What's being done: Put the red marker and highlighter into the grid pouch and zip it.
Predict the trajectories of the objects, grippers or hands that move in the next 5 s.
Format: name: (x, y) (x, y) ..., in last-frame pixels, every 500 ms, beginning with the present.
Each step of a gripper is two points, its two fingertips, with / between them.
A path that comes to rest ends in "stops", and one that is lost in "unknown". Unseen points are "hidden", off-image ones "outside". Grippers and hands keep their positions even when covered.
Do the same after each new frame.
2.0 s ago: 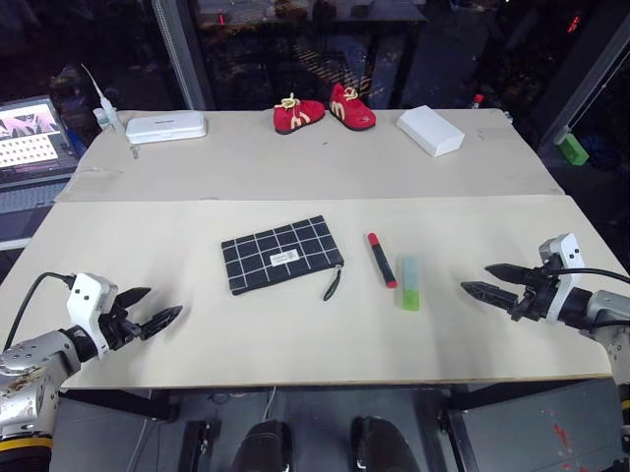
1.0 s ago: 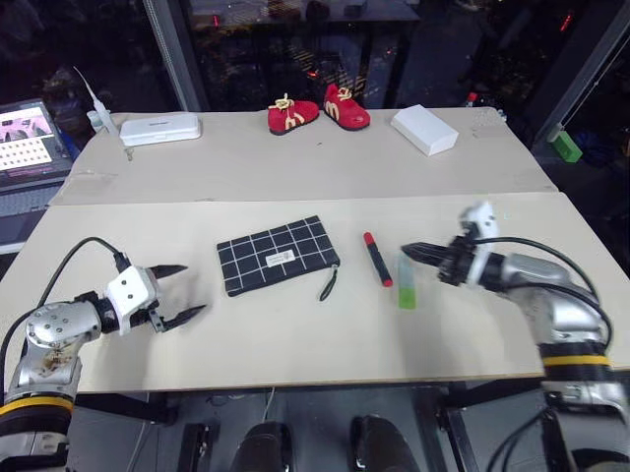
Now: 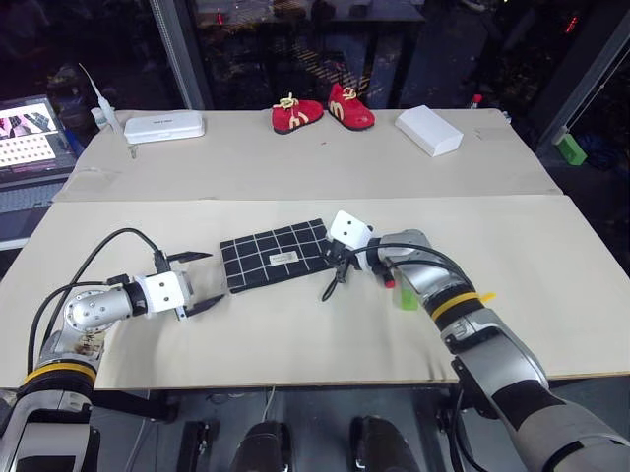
black grid pouch: (282, 255) (282, 255) (283, 252) (285, 246) (284, 239) (282, 228) (282, 223) (283, 222) (283, 221) (280, 217) (293, 228)
left gripper: (213, 255)/(225, 294) (227, 245)/(242, 287) (246, 239)/(256, 281) (255, 261)/(255, 265) (251, 258)/(252, 263) (246, 254)/(248, 258) (245, 252)/(247, 257) (248, 252)/(250, 257) (251, 254)/(253, 259) (256, 258)/(258, 262) (260, 256)/(262, 261)
right gripper: (321, 257)/(324, 253) (321, 256)/(324, 252) (323, 255)/(326, 251) (326, 253)/(329, 249) (333, 242)/(342, 237) (343, 229)/(358, 221) (336, 226)/(351, 218) (324, 228)/(332, 223) (308, 237)/(311, 234) (286, 249)/(288, 245) (283, 255)/(285, 251)

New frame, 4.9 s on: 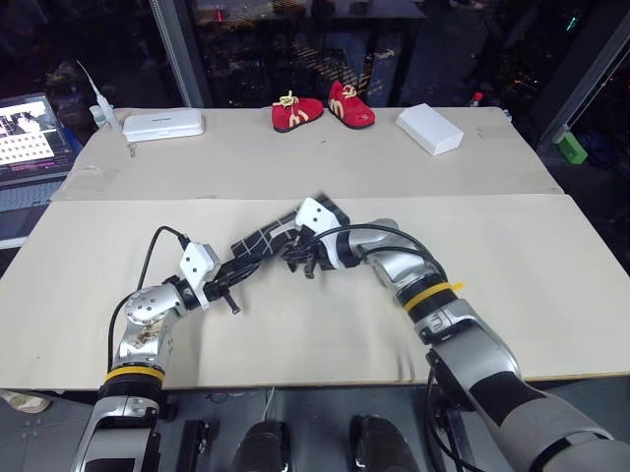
green highlighter: hidden (404, 281) hidden (408, 282) (415, 285) (413, 285) (412, 284) (412, 284) (411, 286) (410, 278) (428, 262)
left gripper: (260, 257)/(262, 262) (262, 256)/(264, 261) (260, 258)/(262, 263) (263, 262)/(265, 266) (262, 266)/(265, 271) (261, 269)/(264, 274) (265, 270)/(268, 275) stops
right gripper: (281, 256)/(282, 252) (292, 250)/(294, 246) (272, 260)/(274, 256) (308, 262)/(322, 241) (364, 253)/(381, 233) (401, 268)/(426, 252) (404, 284)/(427, 269) (397, 295)/(417, 279) (397, 304)/(412, 292) (409, 300)/(418, 291) (431, 281)/(439, 265)

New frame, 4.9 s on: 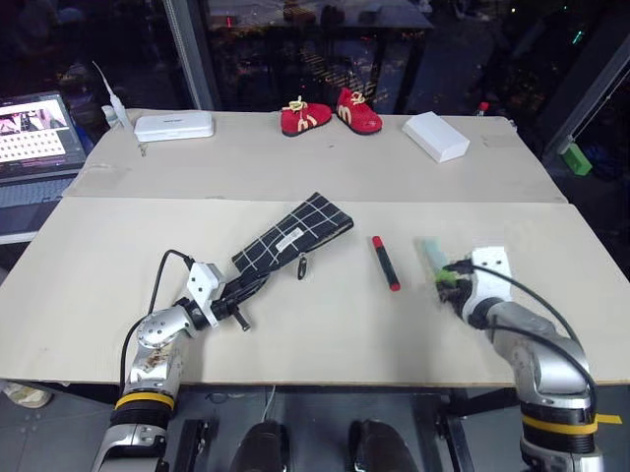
black grid pouch: (296, 234) (300, 235) (300, 236) (298, 238) (296, 239) (299, 245) (306, 243) (304, 230) (308, 230) (312, 241) (311, 244)
red and black marker: (386, 264) (386, 264) (386, 264) (386, 264) (386, 264) (382, 262) (380, 262) (381, 262) (382, 262) (380, 262) (382, 246)
green highlighter: (437, 264) (393, 258) (377, 253) (366, 250) (341, 247) (308, 254) (312, 252) (308, 232) hidden hidden hidden
left gripper: (267, 271)/(270, 276) (271, 271)/(274, 276) (270, 273)/(273, 278) (270, 275)/(273, 279) (272, 277)/(275, 281) (276, 278)/(278, 283) (282, 278)/(285, 283) (277, 261)/(280, 265) (275, 258)/(278, 263) (278, 268)/(281, 273) (278, 272)/(281, 277)
right gripper: (436, 282)/(444, 267) (411, 274)/(417, 256) (394, 265)/(400, 249) (381, 261)/(386, 245) (355, 256)/(359, 240) (321, 263)/(324, 248) (318, 268)/(327, 240) (352, 261)/(363, 228) (367, 262)/(385, 240) (365, 272)/(383, 259) (379, 261)/(390, 249)

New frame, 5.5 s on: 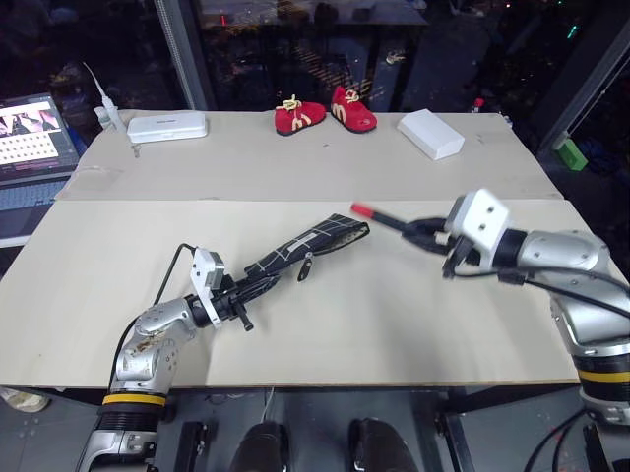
black grid pouch: (310, 243) (313, 245) (314, 246) (317, 248) (312, 251) (311, 245) (313, 250) (316, 255) (316, 253) stops
red and black marker: (390, 221) (379, 244) (379, 245) (372, 244) (330, 256) hidden hidden hidden hidden hidden hidden
left gripper: (278, 272)/(281, 277) (280, 274)/(283, 279) (282, 275)/(285, 280) (285, 275)/(287, 280) (287, 276)/(290, 281) (287, 276)/(290, 281) (286, 276)/(289, 281) (286, 276)/(289, 281) (287, 276)/(290, 281) (289, 278)/(291, 283) (292, 282)/(294, 287)
right gripper: (402, 235)/(405, 225) (394, 254)/(397, 241) (393, 253)/(396, 240) (385, 252)/(388, 237) (326, 261)/(328, 250) (342, 251)/(341, 227) (353, 274)/(358, 250) (319, 287)/(333, 267) (300, 279)/(311, 266) (335, 266)/(338, 261) (387, 255)/(391, 250)

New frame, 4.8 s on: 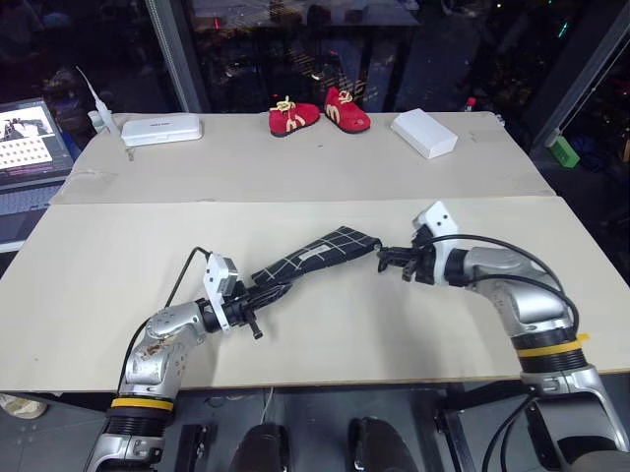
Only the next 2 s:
black grid pouch: (320, 254) (320, 257) (327, 267) (336, 278) (335, 277)
left gripper: (290, 281)/(292, 285) (290, 283)/(292, 288) (293, 290)/(294, 295) (302, 285)/(304, 305) (304, 269)/(310, 308)
right gripper: (377, 255)/(379, 251) (407, 265)/(417, 256) (431, 285)/(446, 271) (439, 300)/(454, 285) (443, 298)/(458, 284)

